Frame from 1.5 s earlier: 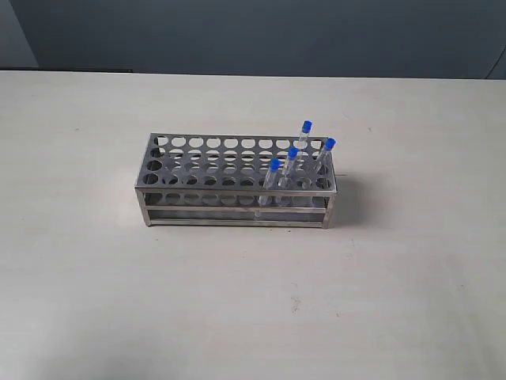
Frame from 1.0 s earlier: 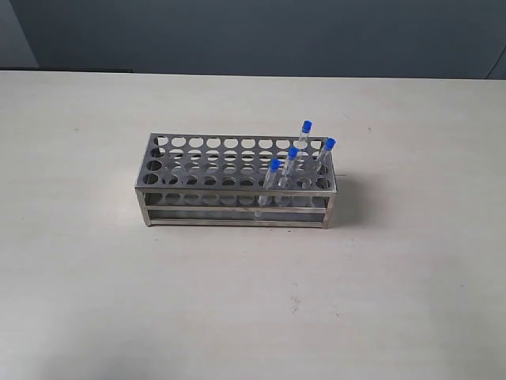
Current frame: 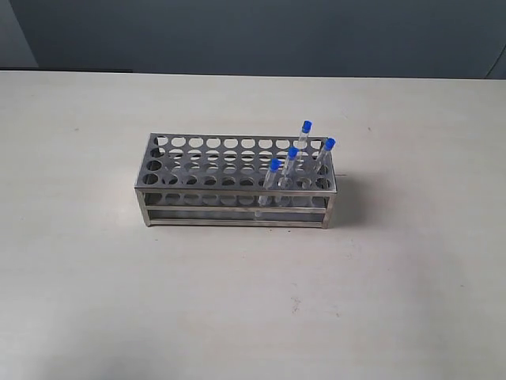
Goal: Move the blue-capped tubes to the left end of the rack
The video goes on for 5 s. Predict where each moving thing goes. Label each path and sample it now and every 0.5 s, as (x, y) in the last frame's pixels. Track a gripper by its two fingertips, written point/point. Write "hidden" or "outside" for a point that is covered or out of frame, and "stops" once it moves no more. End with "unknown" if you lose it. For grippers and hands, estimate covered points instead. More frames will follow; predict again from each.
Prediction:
blue-capped test tube: (320, 163) (320, 163) (320, 163) (321, 161) (324, 152) (315, 130) (226, 103) (168, 126) (161, 149) (161, 156) (159, 150)
robot's right gripper: outside (381, 106)/(390, 103) (337, 133)/(345, 130) (311, 138)/(340, 129) (318, 148)/(327, 146) (329, 106)/(340, 103) (223, 67)/(232, 62) (142, 110)/(150, 104) (147, 139)/(155, 133) (137, 153)/(166, 130) (155, 116)/(167, 105)

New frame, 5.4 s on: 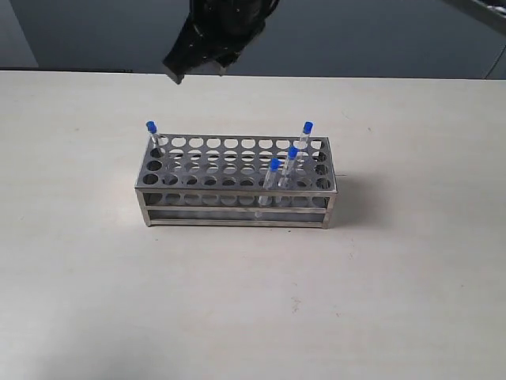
blue-capped test tube: (267, 186) (267, 186) (267, 186) (267, 186) (265, 187) (265, 168) (230, 135) (177, 131) (161, 141) (157, 151) (158, 161)
robot's right gripper: (212, 71)/(225, 58) (268, 158)/(280, 146) (265, 166)/(278, 155) (261, 169)/(288, 142) (265, 177)/(276, 167) (262, 161)/(270, 154) (248, 114)/(256, 107) (170, 105)/(176, 96) (164, 127)/(170, 119) (141, 126)/(148, 119) (146, 151)/(153, 143)

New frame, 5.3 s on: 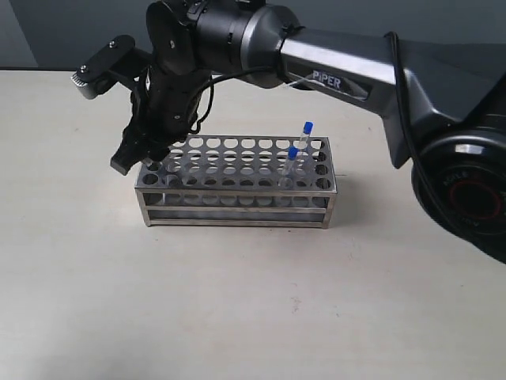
blue-capped test tube: (286, 173) (286, 173) (286, 173) (286, 173) (286, 173) (286, 173) (286, 173) (286, 173) (286, 173) (287, 165) (275, 127)
robot's right gripper: (141, 163)/(162, 141) (150, 115)/(174, 94) (258, 159)/(283, 143) (281, 152)/(306, 138) (269, 153)/(290, 143) (272, 159)/(293, 150) (281, 156)/(301, 146) (283, 155)/(292, 151) (278, 157)/(296, 149) (280, 158)/(290, 153) (285, 98)/(296, 94)

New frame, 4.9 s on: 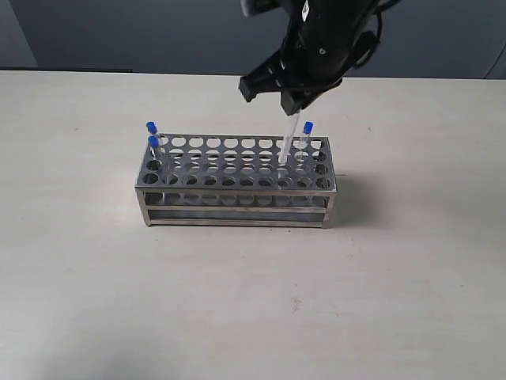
blue-capped test tube: (289, 134) (217, 101) (161, 130) (151, 141) (151, 142) (151, 152) (153, 164) (153, 176) stops
robot's right gripper: (284, 112)/(294, 107) (214, 74)/(224, 67) (137, 110)/(147, 102) (137, 121)/(146, 114) (142, 115)/(151, 107) (136, 132)/(145, 125) (135, 151)/(143, 144) (133, 169)/(154, 153) (156, 116)/(177, 98) (279, 110)/(302, 98) (299, 132)/(321, 121)

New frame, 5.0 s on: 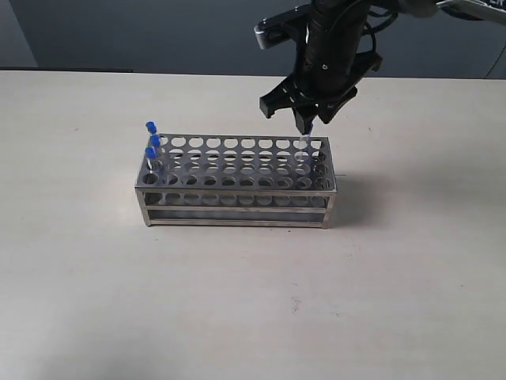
blue-capped test tube: (302, 146) (301, 141) (301, 136) (304, 104) (230, 105) (187, 136) (153, 173) (153, 186) (151, 194) (153, 187) (153, 187)
robot's right gripper: (299, 132)/(321, 121) (299, 137)/(321, 128) (297, 130)/(306, 126) (298, 94)/(307, 91) (231, 92)/(241, 86) (151, 144)/(160, 137) (143, 165)/(152, 158) (139, 183)/(147, 176) (128, 200)/(153, 180) (151, 158)/(176, 136) outside

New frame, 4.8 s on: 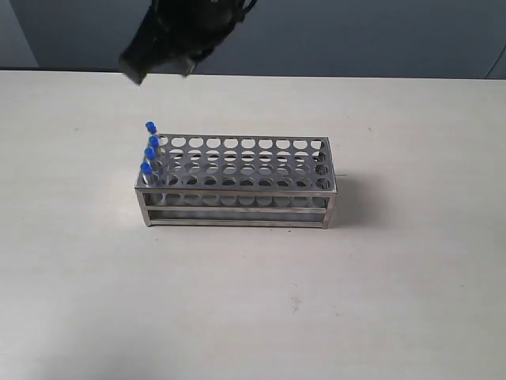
robot's right gripper: (174, 71)/(180, 66) outside outside outside outside outside outside stops

